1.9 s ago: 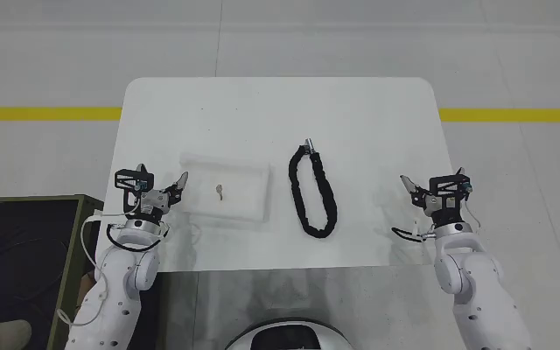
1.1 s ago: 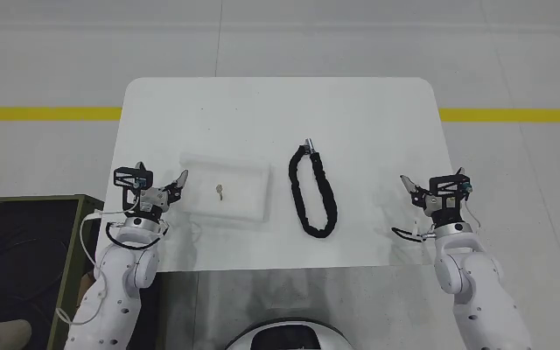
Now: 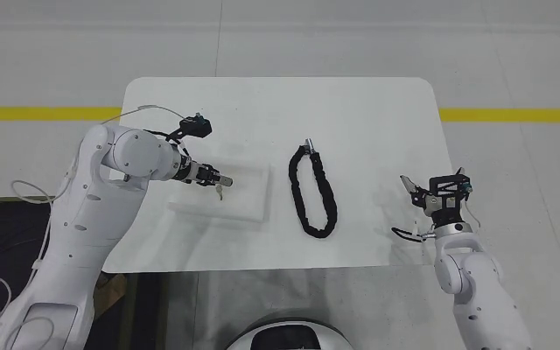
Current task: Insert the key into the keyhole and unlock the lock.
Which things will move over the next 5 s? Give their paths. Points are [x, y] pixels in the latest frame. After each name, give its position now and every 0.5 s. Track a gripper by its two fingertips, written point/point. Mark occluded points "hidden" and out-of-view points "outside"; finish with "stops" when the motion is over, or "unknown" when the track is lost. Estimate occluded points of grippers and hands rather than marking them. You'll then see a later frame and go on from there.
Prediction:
small metal key: [220, 191] [220, 191] [220, 191] [220, 191] [219, 187] [214, 169] [211, 160] [209, 154] stops
robot's left gripper: [191, 172]/[233, 183] [191, 172]/[233, 184] [206, 177]/[243, 192] [218, 185]/[228, 189] [223, 185]/[223, 185] [216, 165]/[217, 166] [206, 147]/[206, 147] stops
robot's right gripper: [400, 178]/[458, 170] [400, 178]/[458, 170] [400, 178]/[458, 170] [400, 178]/[458, 170] [400, 178]/[458, 170] [400, 178]/[458, 170] [400, 178]/[458, 170] [400, 178]/[458, 170] [338, 172]/[383, 155] [302, 179]/[342, 163] [297, 190]/[337, 172]

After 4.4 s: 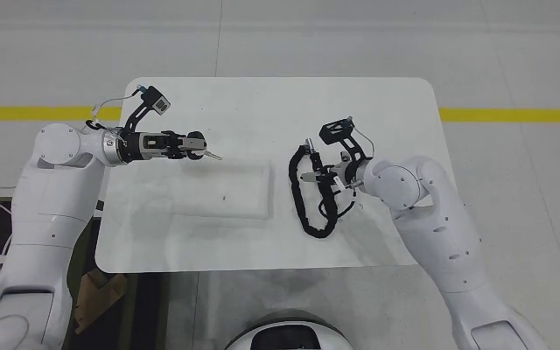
small metal key: [209, 154] [209, 154] [209, 154] [209, 154] [209, 154] [209, 154] [209, 154] [209, 154] [210, 150] [232, 152] [243, 157]
black chain lock: [313, 190] [313, 190] [313, 190] [313, 190] [311, 192] [311, 193] [300, 187] [293, 184] [297, 181] [284, 184] [278, 191]
robot's left gripper: [207, 145]/[207, 145] [207, 145]/[207, 145] [207, 145]/[207, 145] [207, 145]/[207, 145] [207, 145]/[207, 145] [207, 145]/[207, 145] [207, 145]/[207, 145] [207, 145]/[207, 145] [207, 144]/[207, 144] [229, 145]/[229, 145] [233, 147]/[233, 147]
robot's right gripper: [301, 178]/[342, 162] [300, 181]/[340, 164] [295, 172]/[339, 152] [298, 171]/[325, 158] [310, 168]/[317, 164] [314, 161]/[314, 161] [309, 165]/[310, 165] [303, 158]/[303, 158] [299, 159]/[299, 159] [284, 168]/[284, 168] [282, 174]/[282, 174]

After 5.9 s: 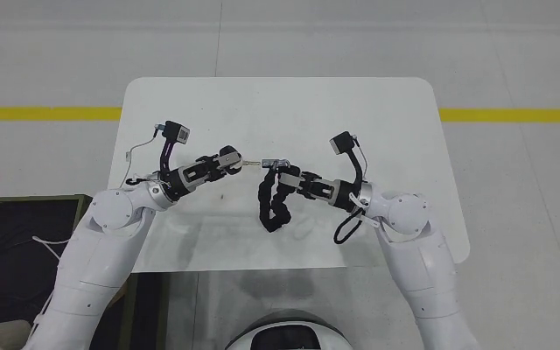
small metal key: [248, 163] [248, 164] [249, 167] [250, 169] [247, 167] [236, 152] [207, 108] [222, 113] [242, 139] [259, 180] [255, 188]
black chain lock: [277, 193] [275, 195] [273, 197] [272, 200] [274, 198] [279, 192] [283, 196] [297, 186] [322, 184] [339, 201] [322, 218]
robot's left gripper: [241, 155]/[241, 155] [240, 156]/[240, 156] [243, 159]/[243, 159] [246, 162]/[246, 162] [247, 162]/[247, 162] [238, 152]/[238, 152] [202, 102]/[202, 102] [229, 120]/[229, 120] [247, 141]/[248, 142] [261, 182]/[262, 182] [254, 195]/[254, 195]
robot's right gripper: [278, 178]/[279, 178] [277, 179]/[277, 179] [276, 181]/[276, 181] [275, 185]/[275, 184] [274, 184]/[274, 184] [287, 174]/[287, 174] [289, 176]/[289, 176] [309, 160]/[308, 161] [329, 160]/[329, 160] [350, 171]/[349, 171] [315, 202]/[314, 203]

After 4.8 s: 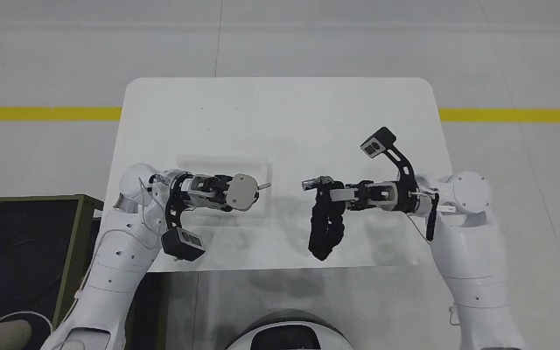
small metal key: [257, 188] [252, 187] [252, 190] [256, 195] [259, 198] [260, 199] [260, 200] [259, 199] [261, 192] [263, 185] [264, 185]
black chain lock: [326, 216] [315, 220] [305, 221] [297, 219] [294, 220] [293, 221] [291, 222] [289, 221] [293, 216] [296, 210] [297, 210]
robot's left gripper: [259, 198]/[259, 198] [251, 195]/[251, 195] [258, 211]/[258, 211] [257, 205]/[257, 205] [260, 206]/[261, 207] [262, 208]/[263, 208] [262, 208]/[262, 208] [263, 209]/[263, 209] [262, 205]/[265, 208] [216, 166]/[253, 202] [189, 140]/[242, 192]
robot's right gripper: [325, 198]/[325, 198] [312, 202]/[312, 202] [303, 198]/[302, 199] [297, 201]/[297, 201] [296, 202]/[296, 202] [294, 204]/[294, 204] [292, 205]/[292, 205] [288, 206]/[288, 207] [289, 208]/[289, 208] [301, 193]/[301, 194] [304, 197]/[304, 198]

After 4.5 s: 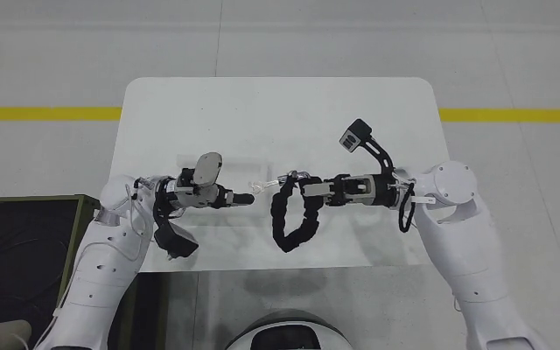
small metal key: [263, 185] [264, 185] [265, 185] [267, 179] [270, 172] [266, 174] [257, 176] [256, 178] [256, 184] stops
robot's left gripper: [216, 166]/[253, 202] [189, 140]/[242, 192] [183, 105]/[208, 183] [194, 115]/[212, 188] [211, 142]/[172, 130] [237, 177]/[212, 170] [248, 176]/[240, 171] [247, 176]/[247, 175] [253, 181]/[253, 181] [258, 193]/[258, 193] [259, 194]/[258, 194]
robot's right gripper: [301, 193]/[301, 194] [304, 197]/[304, 198] [305, 193]/[305, 193] [307, 185]/[307, 185] [311, 185]/[311, 185] [304, 188]/[304, 188] [293, 191]/[293, 191] stops

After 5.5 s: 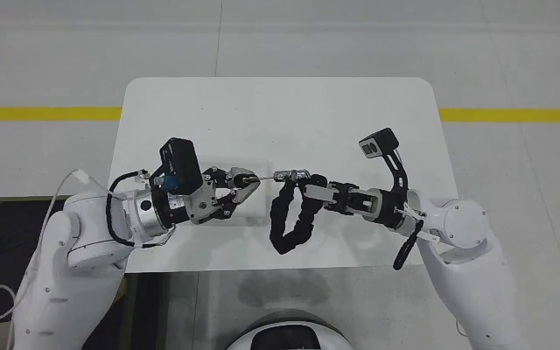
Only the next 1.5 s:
small metal key: [259, 179] [267, 182] [305, 159] [306, 159]
black chain lock: [295, 210] [306, 206] [316, 176] [310, 177]
robot's left gripper: [259, 179]/[259, 180] [262, 175]/[263, 178] [237, 147]/[269, 214] [236, 146]/[269, 216]
robot's right gripper: [302, 191]/[302, 191] [311, 183]/[311, 183] [329, 163]/[330, 162] [324, 167]/[325, 166]

